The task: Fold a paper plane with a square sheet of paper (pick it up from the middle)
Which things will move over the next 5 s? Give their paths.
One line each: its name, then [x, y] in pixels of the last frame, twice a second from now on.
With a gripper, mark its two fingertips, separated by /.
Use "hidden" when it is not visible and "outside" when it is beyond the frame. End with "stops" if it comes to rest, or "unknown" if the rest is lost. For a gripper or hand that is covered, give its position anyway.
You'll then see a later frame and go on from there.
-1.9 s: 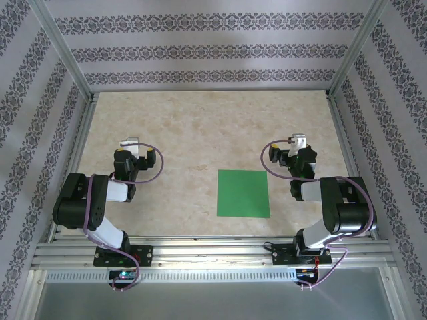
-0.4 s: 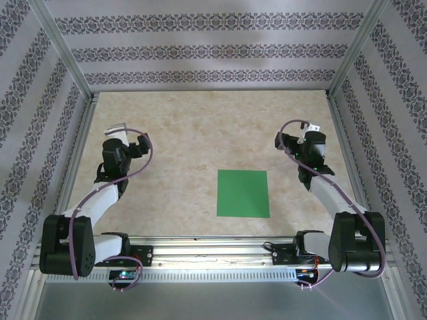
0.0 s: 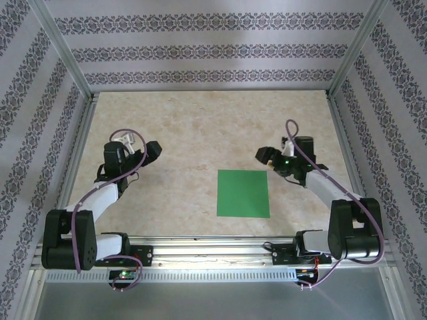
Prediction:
green paper sheet: [243, 193] [243, 193] [234, 188] [206, 179] stops
robot's left gripper: [144, 153]/[159, 145] [167, 164]/[184, 159] [164, 163]/[182, 158] [166, 160]/[184, 155] [185, 163]/[200, 162] [197, 171]/[213, 173] [194, 175]/[211, 177] stops
robot's right gripper: [256, 155]/[268, 163] [239, 179]/[251, 186] [231, 176]/[242, 184] [203, 167]/[213, 175] [220, 152]/[230, 161] [245, 162]/[255, 173] [236, 167]/[249, 178] stops

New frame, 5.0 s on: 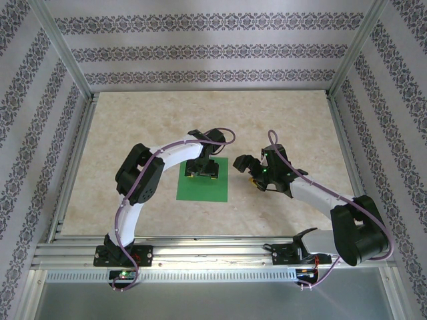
green paper sheet: [203, 179] [203, 179] [204, 179] [206, 178] [220, 176] [237, 172] [235, 174] [229, 177] [226, 177] [223, 177] [221, 176]
robot's left gripper: [193, 177]/[211, 178] [194, 177]/[210, 178] [195, 177]/[210, 178] [200, 176]/[209, 177] [215, 174]/[222, 174] [233, 168]/[238, 166] [226, 172]/[231, 169] [218, 176]/[225, 173] [212, 176]/[222, 173] [206, 176]/[217, 173] [203, 173]/[215, 171]
robot's right gripper: [235, 165]/[249, 179] [235, 165]/[249, 179] [236, 164]/[250, 177] [237, 163]/[250, 176] [243, 161]/[256, 175] [257, 155]/[268, 170] [253, 157]/[262, 169] [251, 159]/[259, 169] [249, 163]/[256, 171] [246, 168]/[251, 174] [238, 174]/[240, 176]

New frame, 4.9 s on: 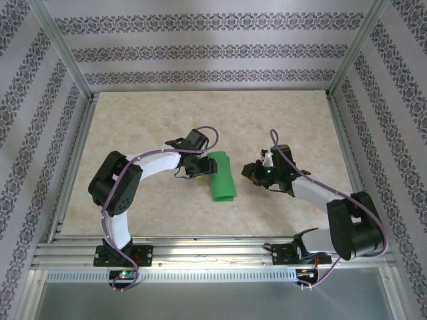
robot's right gripper: [241, 173]/[243, 175] [232, 176]/[234, 178] [227, 181]/[228, 182] [226, 178]/[228, 179] [228, 183]/[229, 184] [229, 183]/[229, 183] [229, 183]/[229, 183] [230, 178]/[232, 179] [250, 171]/[252, 173] stops

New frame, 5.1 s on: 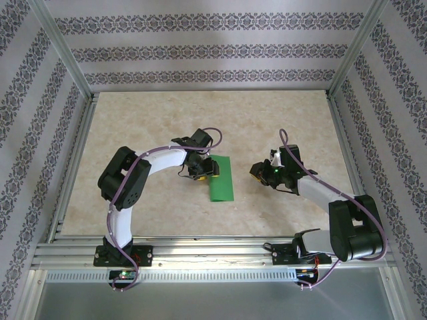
robot's right gripper: [249, 172]/[252, 174] [249, 173]/[252, 175] [249, 173]/[252, 176] [249, 173]/[252, 176] [249, 173]/[251, 176] [249, 173]/[251, 176] [249, 173]/[251, 176] [248, 173]/[251, 177] [248, 173]/[251, 177] [245, 178]/[246, 180] [231, 178]/[231, 178]

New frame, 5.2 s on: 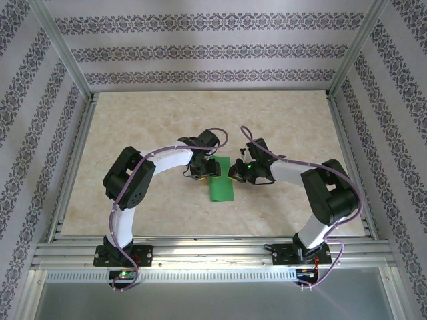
robot's left gripper: [205, 177]/[216, 176] [205, 177]/[216, 176] [204, 173]/[214, 171] [217, 165]/[217, 165] [215, 175]/[215, 175] [211, 179]/[211, 179] [216, 177]/[216, 177] [211, 185]/[211, 185] [215, 186]/[215, 186] [210, 190]/[210, 190] [216, 189]/[216, 189]

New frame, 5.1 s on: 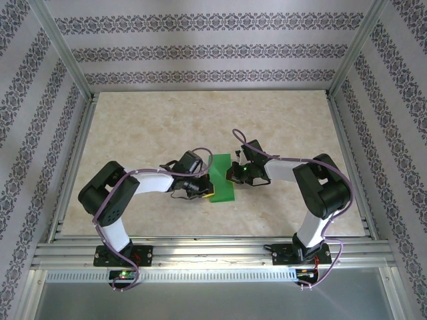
robot's left gripper: [213, 193]/[213, 193] [210, 196]/[210, 196] [216, 195]/[216, 195] [212, 201]/[212, 201] [216, 184]/[216, 184] [216, 174]/[216, 174] [215, 177]/[215, 177] [215, 166]/[215, 166] [213, 170]/[213, 170] [214, 162]/[214, 162] [211, 164]/[211, 164]

